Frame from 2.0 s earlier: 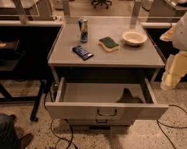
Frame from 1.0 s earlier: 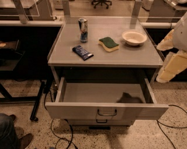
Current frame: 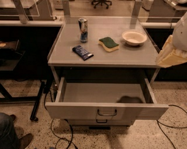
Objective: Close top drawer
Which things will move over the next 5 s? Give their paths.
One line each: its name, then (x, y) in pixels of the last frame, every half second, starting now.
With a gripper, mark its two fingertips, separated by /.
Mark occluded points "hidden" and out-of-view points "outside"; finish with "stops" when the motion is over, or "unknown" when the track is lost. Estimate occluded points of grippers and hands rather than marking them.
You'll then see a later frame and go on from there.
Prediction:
robot gripper with yellow fingers: (157, 64)/(156, 61) (161, 69)/(161, 67) (161, 79)/(161, 76) (158, 90)/(158, 87) (155, 102)/(155, 99) (151, 111)/(151, 108) (144, 120)/(144, 116) (138, 118)/(138, 115) (135, 117)/(135, 112) (134, 118)/(134, 109) (135, 124)/(134, 105)

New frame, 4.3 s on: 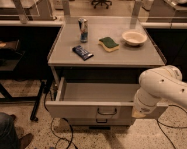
grey top drawer with metal handle: (106, 96) (106, 94) (105, 92) (105, 89) (105, 87) (105, 87) (105, 87) (105, 87) (104, 86) (104, 84) (104, 82)
robot gripper with yellow fingers: (134, 116)/(134, 111) (135, 122)/(134, 107) (136, 128)/(134, 103) (136, 132)/(135, 97) (136, 127)/(134, 100) (134, 117)/(133, 108) (132, 110)/(132, 107) (130, 104)/(130, 101) (129, 106)/(130, 96) (129, 111)/(130, 92) (129, 117)/(130, 88)

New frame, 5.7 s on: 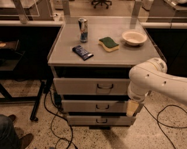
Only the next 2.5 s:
robot gripper with yellow fingers: (129, 116)/(130, 86) (129, 106)/(129, 91) (129, 97)/(128, 94) (126, 93)/(126, 90) stops

